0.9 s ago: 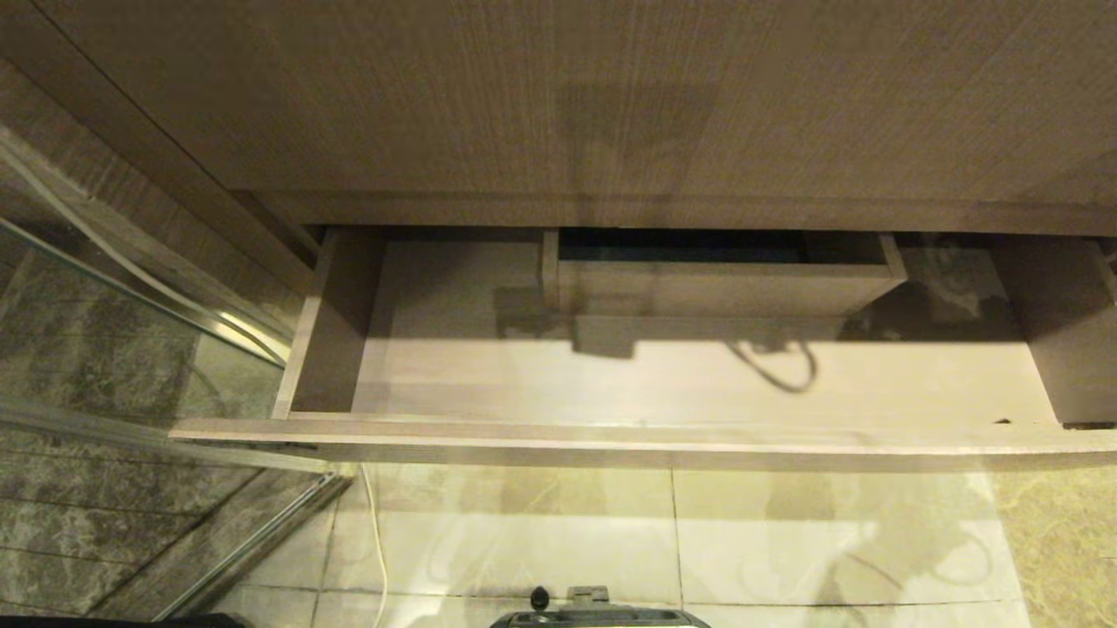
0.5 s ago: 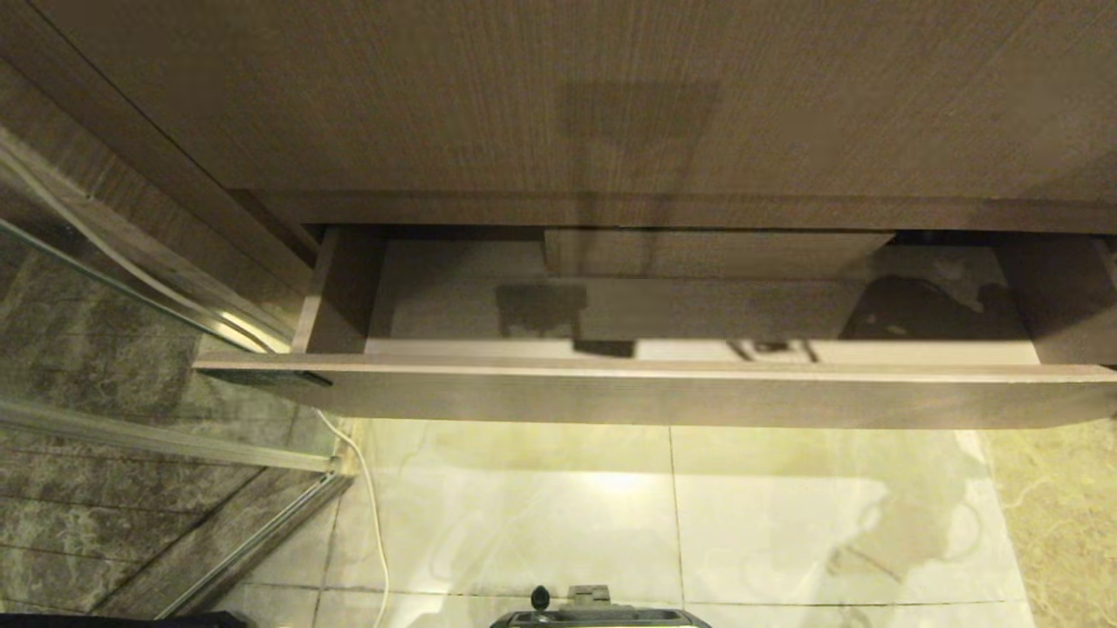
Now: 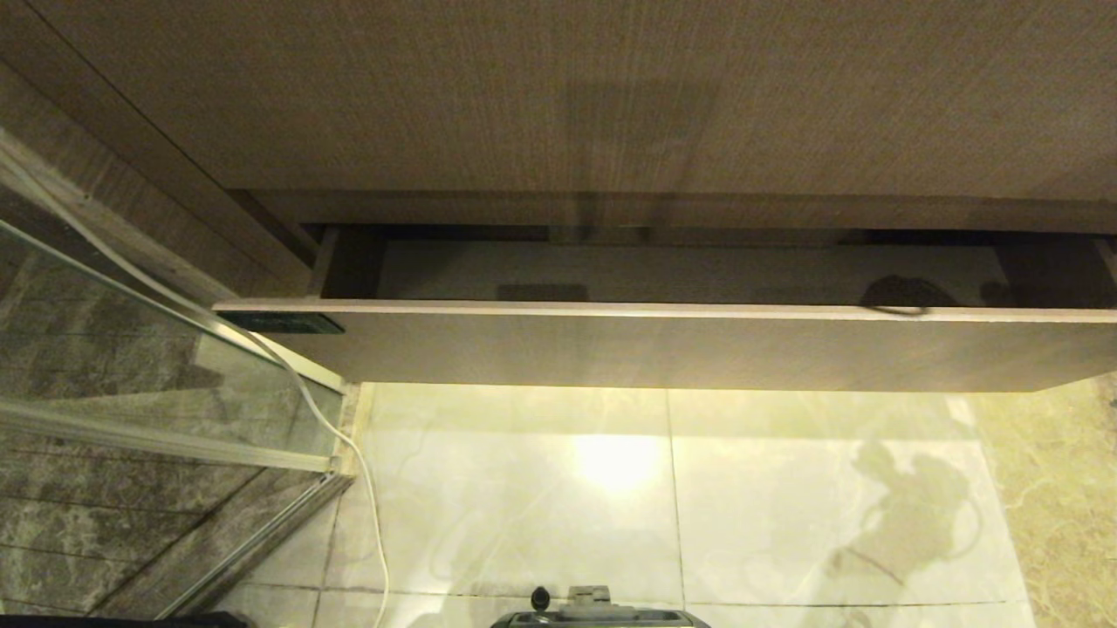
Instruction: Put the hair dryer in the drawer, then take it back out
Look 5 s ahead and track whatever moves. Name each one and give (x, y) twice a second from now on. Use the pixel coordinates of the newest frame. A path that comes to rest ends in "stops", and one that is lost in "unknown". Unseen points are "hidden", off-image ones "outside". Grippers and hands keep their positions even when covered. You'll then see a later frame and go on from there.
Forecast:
light wooden drawer: (688, 309) (688, 302) (688, 300) (688, 272) stops

